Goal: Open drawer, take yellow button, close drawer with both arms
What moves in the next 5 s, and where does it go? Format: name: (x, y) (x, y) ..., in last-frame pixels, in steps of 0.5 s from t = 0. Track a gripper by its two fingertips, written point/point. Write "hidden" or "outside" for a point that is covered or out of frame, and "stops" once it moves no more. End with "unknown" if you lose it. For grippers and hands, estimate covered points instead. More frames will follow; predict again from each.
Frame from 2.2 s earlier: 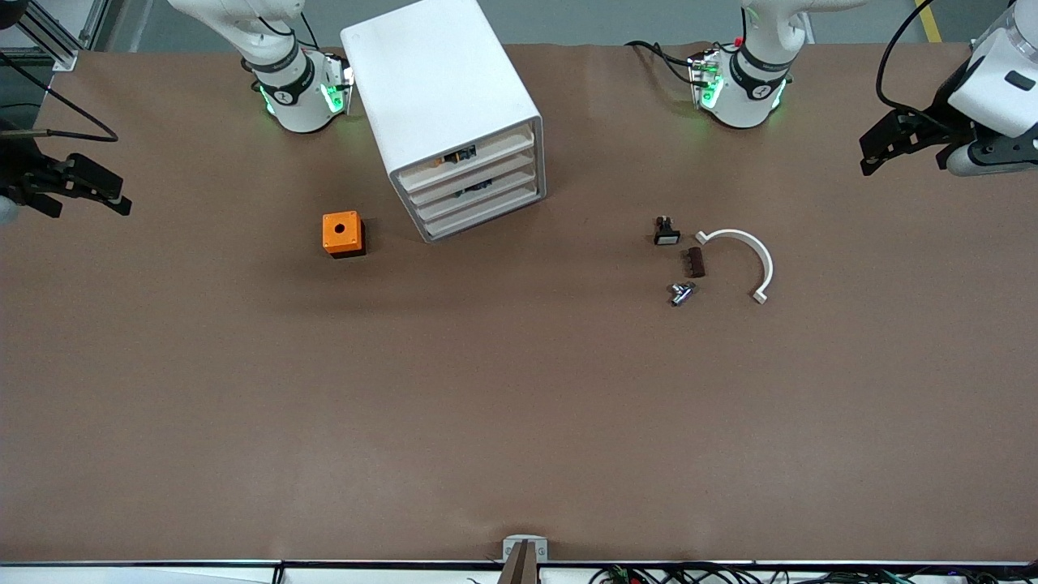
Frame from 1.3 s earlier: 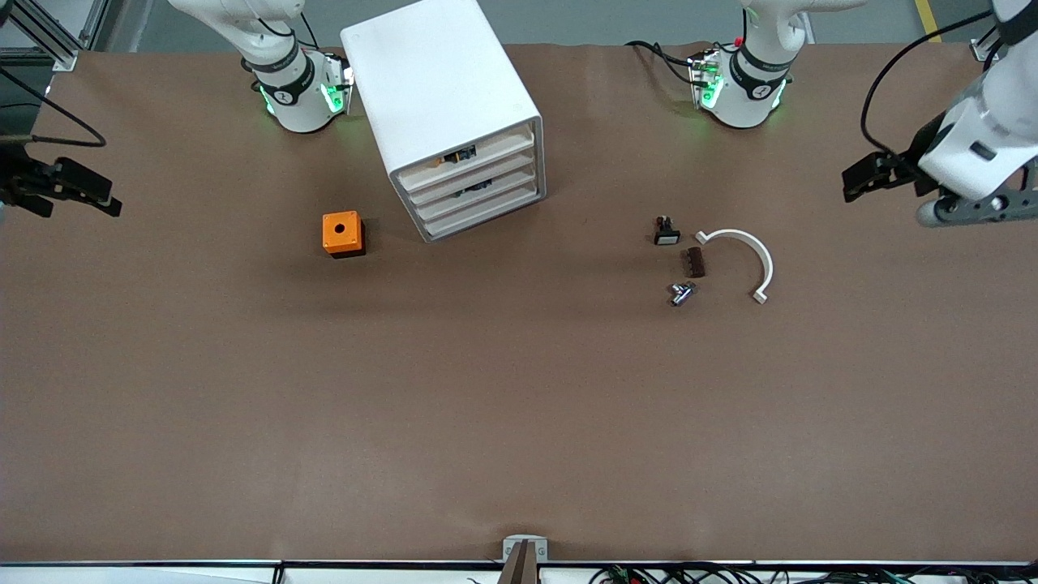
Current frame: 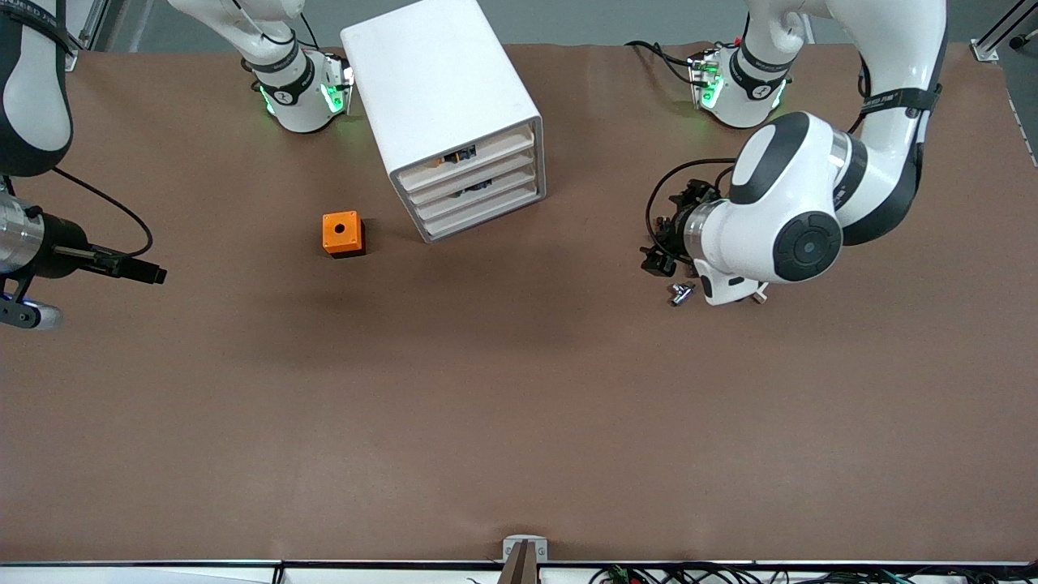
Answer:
white top drawer: (451, 107) (451, 107) (451, 107) (451, 107) (451, 107) (451, 107) (462, 134) (477, 175) (482, 190) stops
yellow push button with dark body: (457, 154) (457, 154) (457, 154) (457, 154) (457, 154) (457, 154) (466, 175) (480, 212) (485, 227) stops
robot's left gripper: (645, 247)/(670, 200) (646, 242)/(654, 192) (593, 217)/(590, 177) (538, 189)/(534, 165) (506, 171)/(501, 150) (494, 155)/(491, 142) (498, 164)/(496, 158) (529, 223)/(527, 218) (533, 246)/(526, 226) (565, 289)/(554, 249) (583, 313)/(586, 263)
robot's right gripper: (110, 262)/(162, 276) (127, 257)/(176, 279) (132, 255)/(179, 280) (133, 254)/(179, 280) (147, 252)/(192, 281) (157, 250)/(200, 282) (227, 237)/(264, 276) (336, 223)/(368, 265) (439, 204)/(465, 246) (479, 203)/(501, 243) (480, 209)/(498, 245)

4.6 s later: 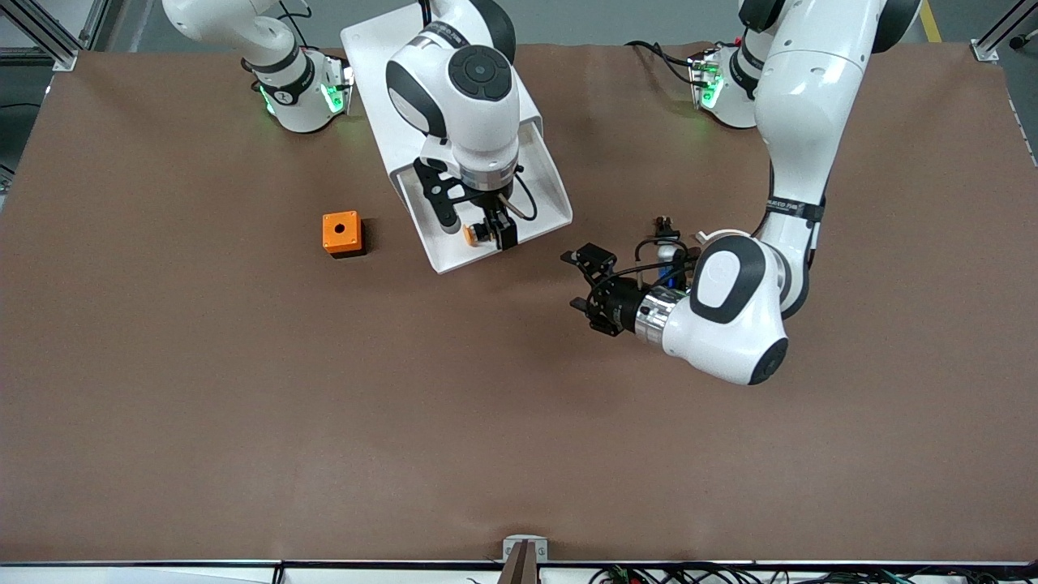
white top drawer: (482, 190) (482, 190) (482, 190) (482, 190) (482, 190) (475, 172) (462, 138) (453, 112) stops
yellow push button with dark body: (485, 227) (485, 229) (481, 230) (364, 264) (191, 323) (145, 361) (149, 379) (165, 383) (172, 385) stops
robot's left gripper: (572, 297)/(563, 255) (588, 314)/(595, 264) (602, 312)/(622, 264) (582, 299)/(621, 269) (510, 267)/(553, 245) (489, 249)/(532, 229) (465, 216)/(507, 197) (455, 194)/(496, 176) (450, 184)/(491, 166) (452, 186)/(493, 168) (517, 262)/(556, 234)
robot's right gripper: (480, 203)/(501, 243) (482, 215)/(496, 243) (483, 222)/(493, 239) (386, 238)/(403, 254) (190, 312)/(212, 320) (130, 359)/(151, 361) (149, 374)/(168, 375) (164, 380)/(183, 380) (165, 385)/(186, 383) (140, 381)/(184, 378) (98, 323)/(150, 332)

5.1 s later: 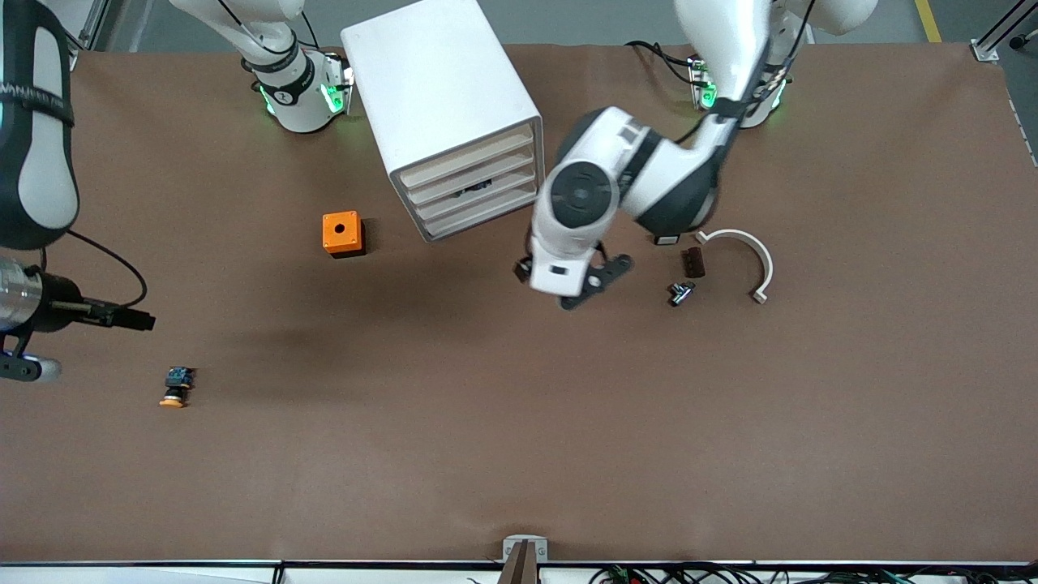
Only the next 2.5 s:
robot's left gripper: (531, 268)/(571, 240) (679, 304)/(723, 269) (797, 247)/(857, 221) (882, 210)/(950, 194) (864, 193)/(931, 181) (869, 181)/(938, 172)
robot's right gripper: (97, 315)/(150, 325) (77, 257)/(139, 258) (74, 261)/(136, 262) (68, 262)/(131, 264) (61, 239)/(126, 239) (68, 211)/(135, 209)

